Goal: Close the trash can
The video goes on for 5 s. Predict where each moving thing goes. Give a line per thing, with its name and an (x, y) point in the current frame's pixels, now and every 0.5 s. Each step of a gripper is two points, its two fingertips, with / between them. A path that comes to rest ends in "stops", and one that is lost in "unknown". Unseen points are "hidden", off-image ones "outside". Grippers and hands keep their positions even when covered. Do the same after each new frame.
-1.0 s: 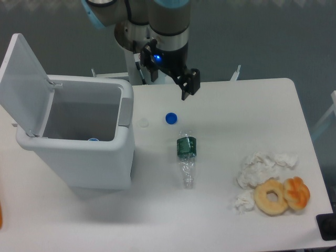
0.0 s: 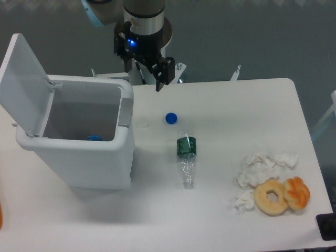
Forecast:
white trash can lid: (25, 87) (25, 87) (25, 87) (25, 87) (25, 87) (25, 87) (25, 87) (30, 87) (37, 88) (43, 90) (50, 92)
gripper: (156, 88)/(128, 70) (141, 89)/(105, 74) (117, 60)/(70, 48) (68, 45)/(17, 24) (42, 52)/outside (38, 71)/outside (49, 76)/(3, 58) (62, 80)/(15, 65) (77, 80)/(30, 65) (89, 82)/(43, 69) (101, 84)/(56, 73)

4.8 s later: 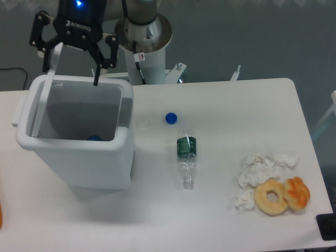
white trash can lid: (47, 90) (55, 94) (62, 98) (67, 103) (72, 107) (73, 109) stops
gripper: (92, 84)/(47, 71) (114, 88)/(70, 77) (122, 91)/(80, 82) (134, 101)/(93, 92) (145, 112)/(107, 104) (149, 123)/(112, 115) (149, 124)/(112, 116) (149, 125)/(112, 117) (150, 127)/(113, 119) (169, 124)/(130, 116) (240, 128)/(203, 122)

